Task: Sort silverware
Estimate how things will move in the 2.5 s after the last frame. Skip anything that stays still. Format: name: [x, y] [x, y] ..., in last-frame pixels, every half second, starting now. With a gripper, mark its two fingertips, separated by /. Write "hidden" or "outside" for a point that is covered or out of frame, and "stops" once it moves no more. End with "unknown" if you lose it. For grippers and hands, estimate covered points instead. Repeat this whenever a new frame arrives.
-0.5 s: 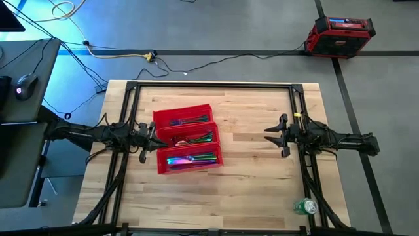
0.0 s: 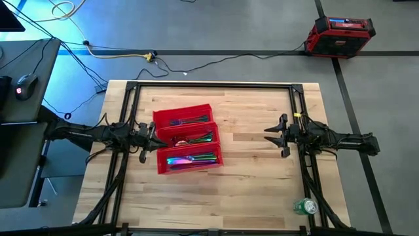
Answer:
robot's left gripper: [168, 146]/[168, 146] [165, 134]/[165, 134] [165, 129]/[165, 129] stops

